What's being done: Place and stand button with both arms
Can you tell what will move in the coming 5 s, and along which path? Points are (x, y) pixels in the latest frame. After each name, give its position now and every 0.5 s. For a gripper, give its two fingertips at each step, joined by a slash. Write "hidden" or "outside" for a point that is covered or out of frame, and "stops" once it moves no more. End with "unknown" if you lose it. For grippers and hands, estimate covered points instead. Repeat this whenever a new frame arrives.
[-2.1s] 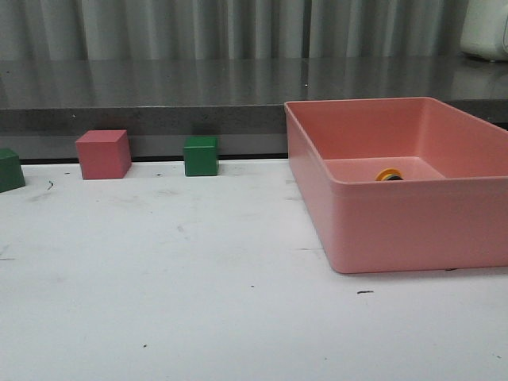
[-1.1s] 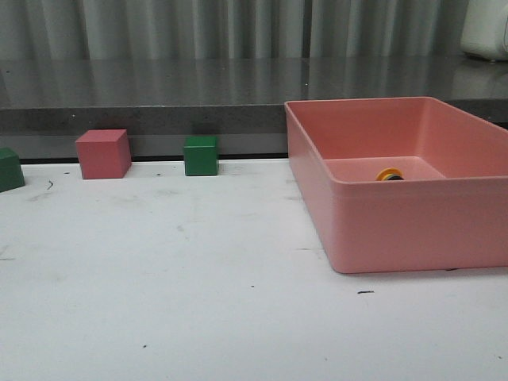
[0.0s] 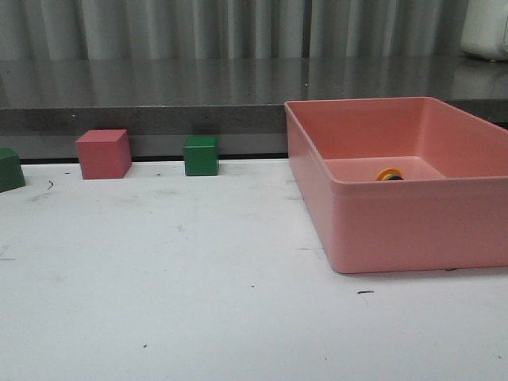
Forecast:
yellow-capped push button: (402, 190) (402, 190) (402, 190) (402, 190) hidden hidden hidden hidden (406, 179) (355, 87) (252, 75)
robot's right gripper: outside outside outside (429, 109)/(489, 102) (400, 170)/(452, 165) (385, 199)/(436, 196) (381, 200)/(431, 198) (392, 201)/(422, 199) (393, 186)/(422, 185) (347, 94)/(376, 95) (238, 74)/(274, 82)

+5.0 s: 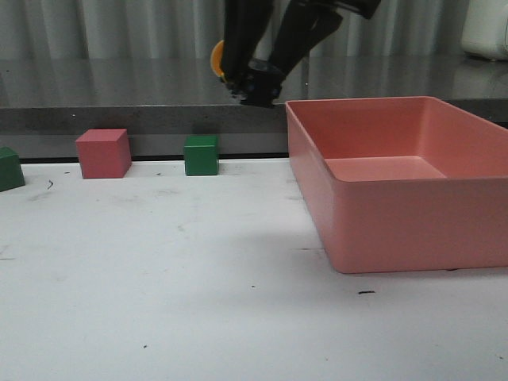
yellow-capped push button: (247, 75) (211, 128) (176, 181) (154, 219) (153, 228) stops
robot's right gripper: (232, 74)/(269, 82) (140, 112)/(182, 115) (132, 201)/(168, 202) (132, 215)/(167, 217) (132, 235)/(167, 236) (118, 224)/(175, 226) (130, 14)/(194, 13) outside outside outside outside

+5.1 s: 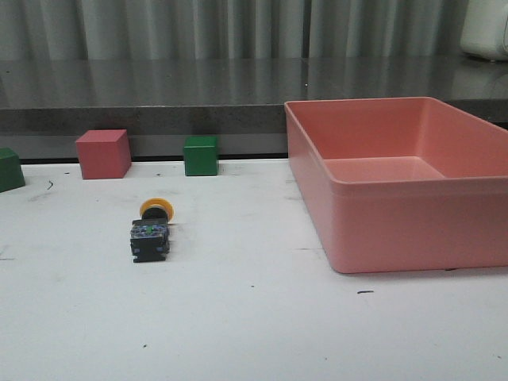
yellow-capped push button: (152, 230) (152, 230) (152, 230) (152, 230) (152, 230) (152, 230) (152, 230) (152, 230) (90, 186) (40, 153) (16, 174)
robot's left gripper: outside outside outside (46, 99)/(105, 99) (117, 174)/(169, 174) (124, 208)/(174, 207) (135, 232)/(179, 230) (143, 232)/(173, 231) (99, 185)/(129, 188) (23, 126)/(56, 128) outside/(20, 163)

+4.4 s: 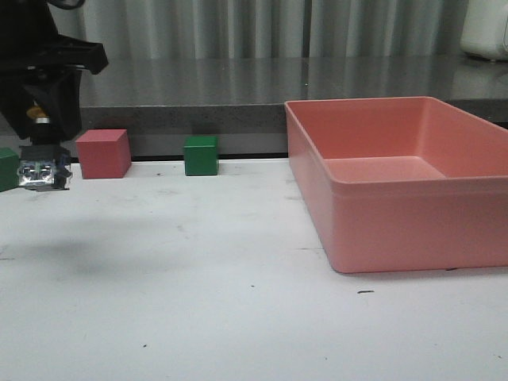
yellow-capped push button: (44, 149) (20, 171) (30, 184) (63, 191) (79, 202) (75, 216) (74, 220) stops
robot's left gripper: (28, 132)/(61, 134) outside/(22, 154) (17, 140)/(47, 144) (67, 159)/(94, 164) (71, 192)/(97, 197) (66, 207)/(93, 213) (57, 197)/(100, 206) outside/(28, 133) outside outside outside

